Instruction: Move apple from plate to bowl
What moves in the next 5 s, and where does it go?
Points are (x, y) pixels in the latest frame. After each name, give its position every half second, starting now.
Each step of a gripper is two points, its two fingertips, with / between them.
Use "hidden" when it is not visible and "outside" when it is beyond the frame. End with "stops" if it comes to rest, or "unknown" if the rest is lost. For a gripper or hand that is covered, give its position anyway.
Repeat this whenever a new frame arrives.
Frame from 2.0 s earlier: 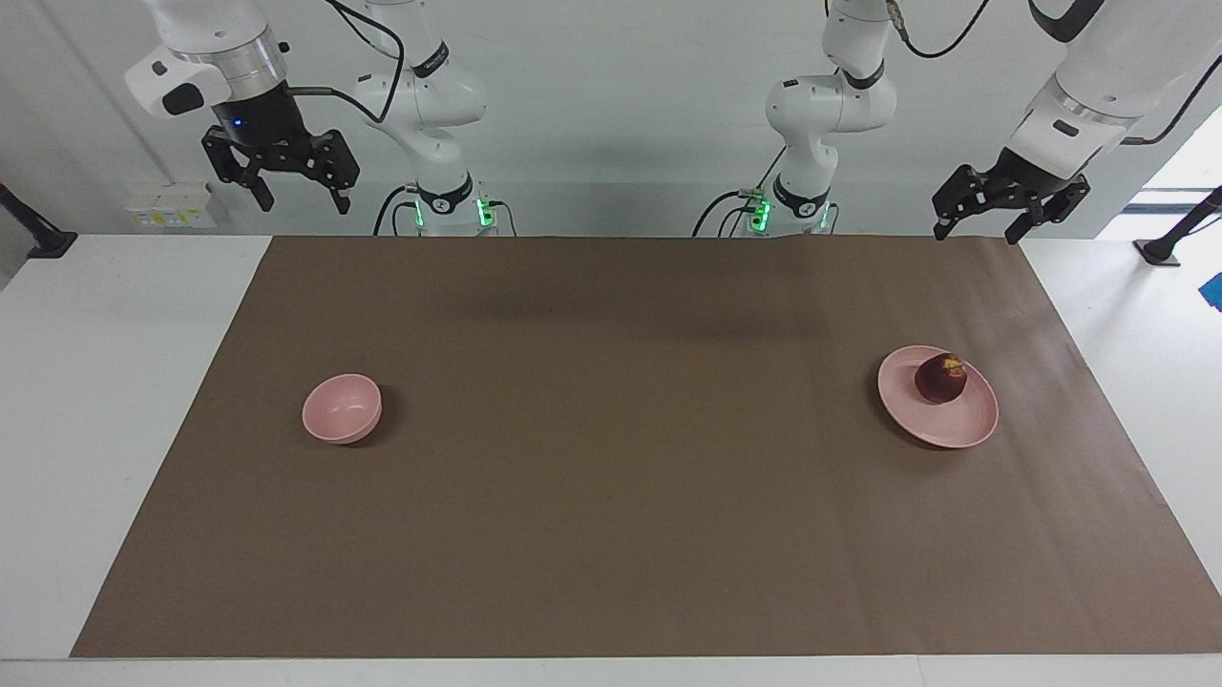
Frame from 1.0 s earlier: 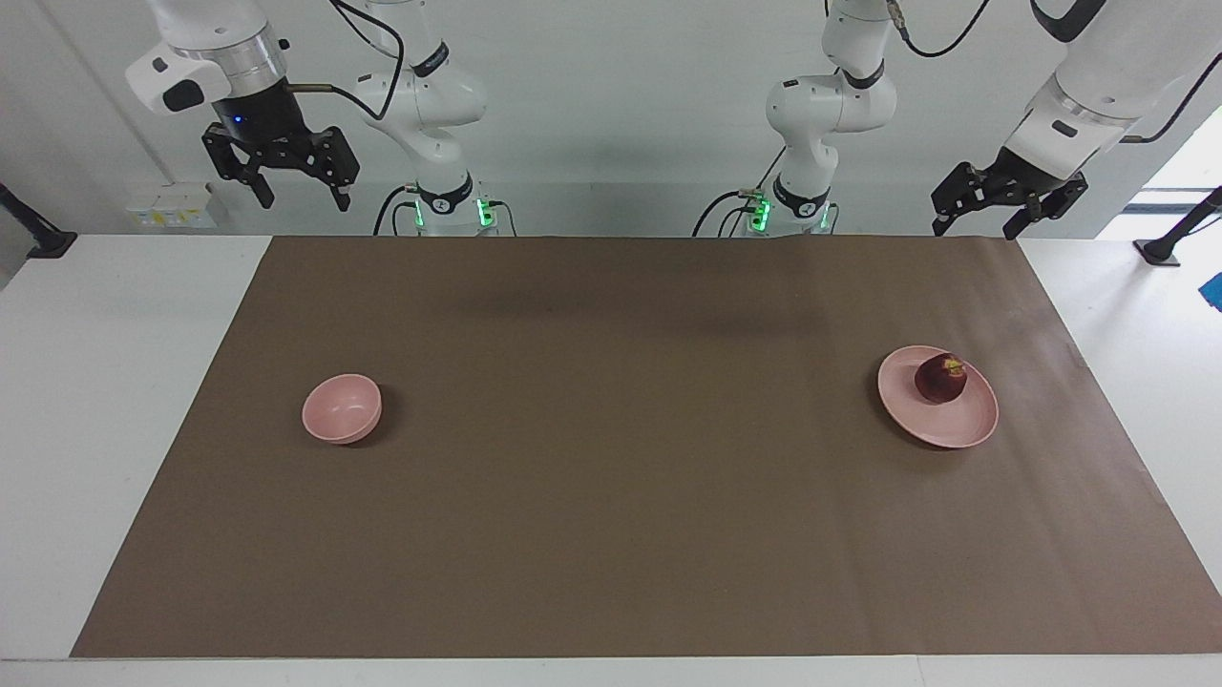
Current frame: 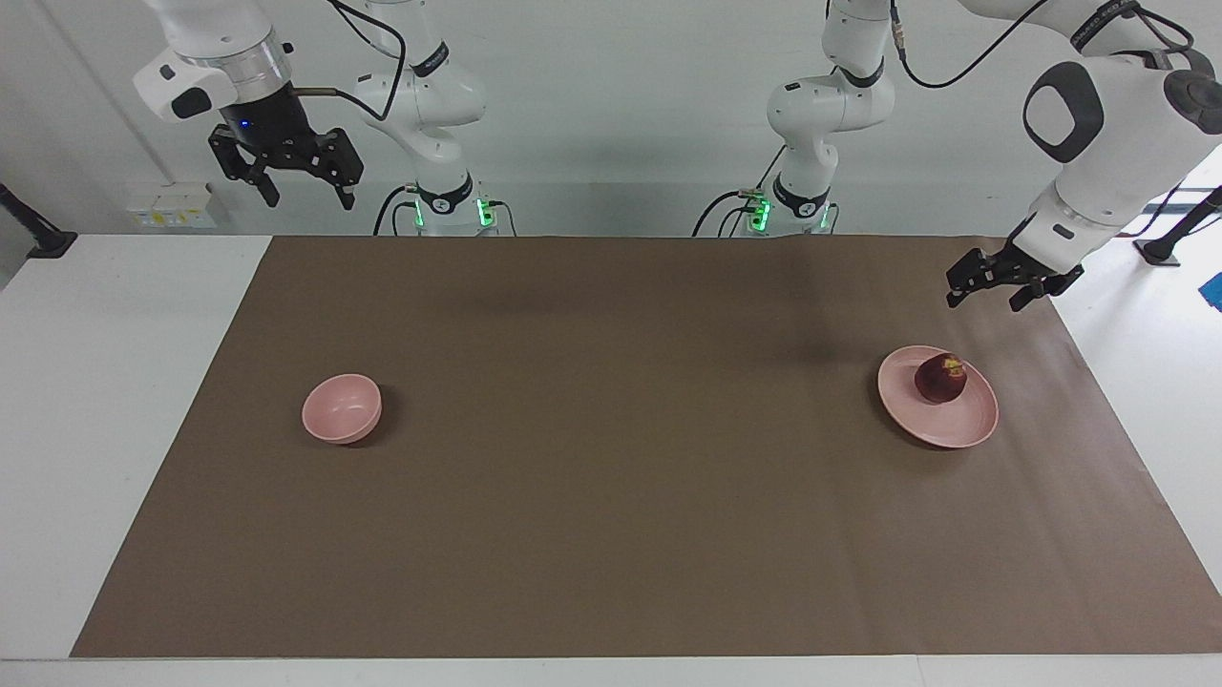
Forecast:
red apple: (939, 378) (939, 378) (939, 378) (940, 378) (943, 380) (921, 387) (868, 387) (755, 354) (692, 324) (645, 281) (605, 259)
robot's left gripper: (955, 305)/(1013, 308) (935, 360)/(988, 362) (916, 379)/(965, 382) (918, 383)/(958, 385) (918, 381)/(962, 386) (894, 385)/(945, 394) (840, 381)/(892, 397) (727, 348)/(773, 366) (663, 316)/(705, 331) (613, 279)/(646, 277) (580, 266)/(605, 247)
robot's right gripper: (277, 201)/(347, 204) (280, 204)/(349, 207) (280, 204)/(349, 207) (281, 204)/(350, 207) (283, 205)/(352, 207) (326, 238)/(390, 225) (409, 283)/(465, 257) (470, 290)/(520, 257) (490, 285)/(534, 248) (510, 296)/(547, 256) (520, 305)/(555, 261)

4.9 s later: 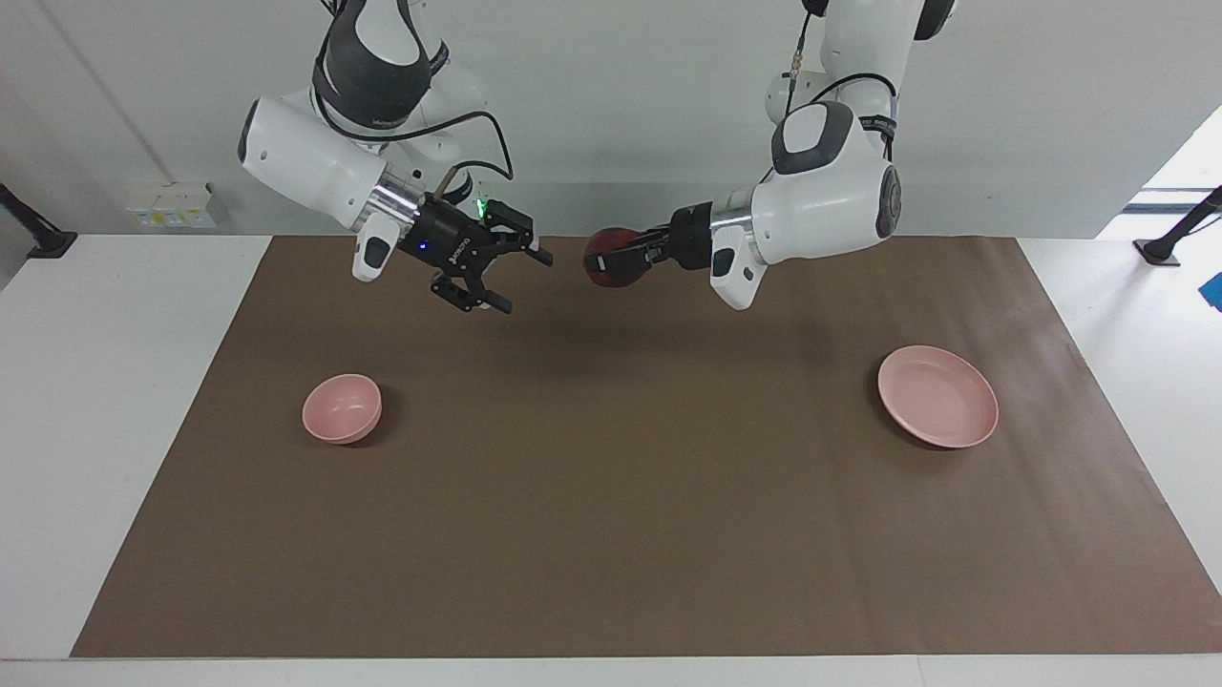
red apple: (615, 258) (577, 261) (553, 256) (542, 254) (542, 255) (542, 263) (490, 294) (420, 326) (359, 370) (330, 397) (334, 409)
robot's left gripper: (587, 265)/(614, 249) (552, 271)/(574, 247) (531, 266)/(549, 240) (521, 266)/(538, 239) (520, 266)/(538, 238) (535, 280)/(562, 254) (591, 323)/(619, 298) (666, 370)/(696, 343) (755, 392)/(800, 379) (828, 380)/(888, 385) (886, 345)/(953, 355)
robot's right gripper: (513, 307)/(550, 263) (534, 296)/(561, 248) (537, 283)/(561, 236) (535, 277)/(557, 231) (536, 277)/(557, 233) (535, 281)/(558, 240) (475, 310)/(509, 276) (396, 343)/(441, 315) (327, 383)/(380, 359) (296, 411)/(348, 387) (304, 421)/(354, 397)

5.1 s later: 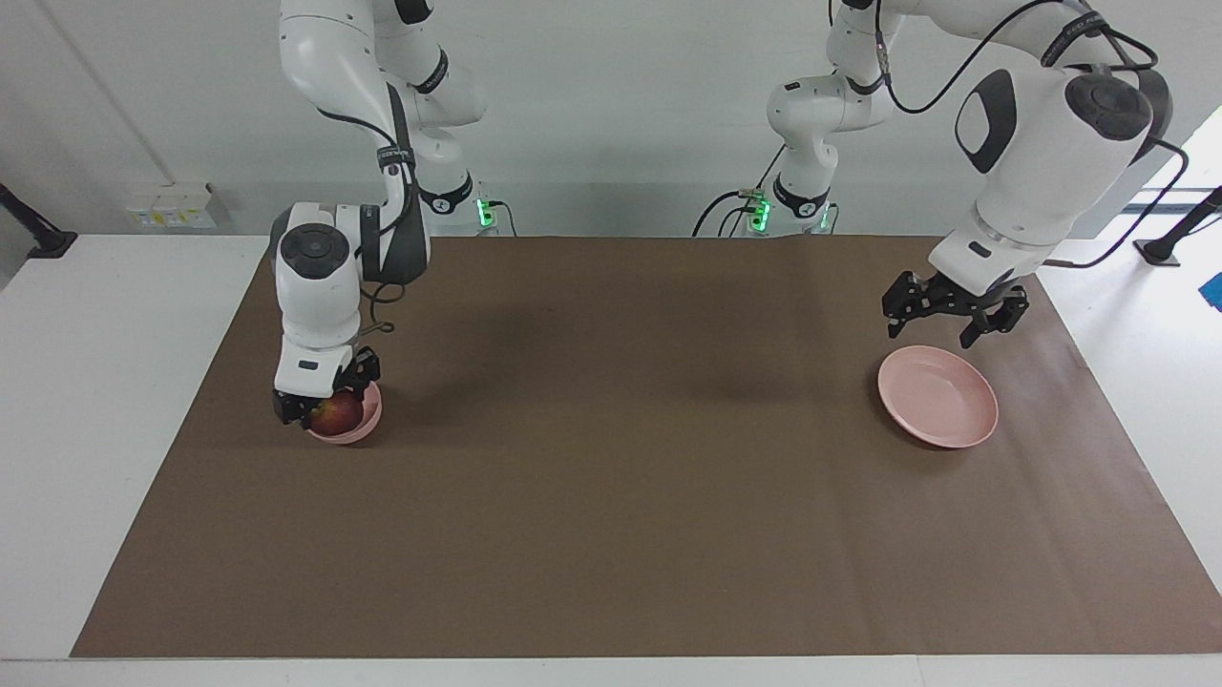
robot's left gripper: (895, 333)/(963, 341) (904, 293)/(973, 297) (908, 289)/(977, 292) (921, 289)/(989, 290) (919, 274)/(988, 276) (928, 265)/(997, 266) (938, 265)/(1007, 265) (938, 265)/(1007, 265) stops
robot's right gripper: (305, 424)/(355, 399) (312, 431)/(361, 407) (315, 430)/(364, 406) (314, 425)/(362, 402) (316, 423)/(364, 399) (316, 422)/(368, 398) (309, 399)/(366, 376) (298, 367)/(363, 350) (288, 279)/(357, 278) (262, 206)/(334, 204) (267, 198)/(338, 195)

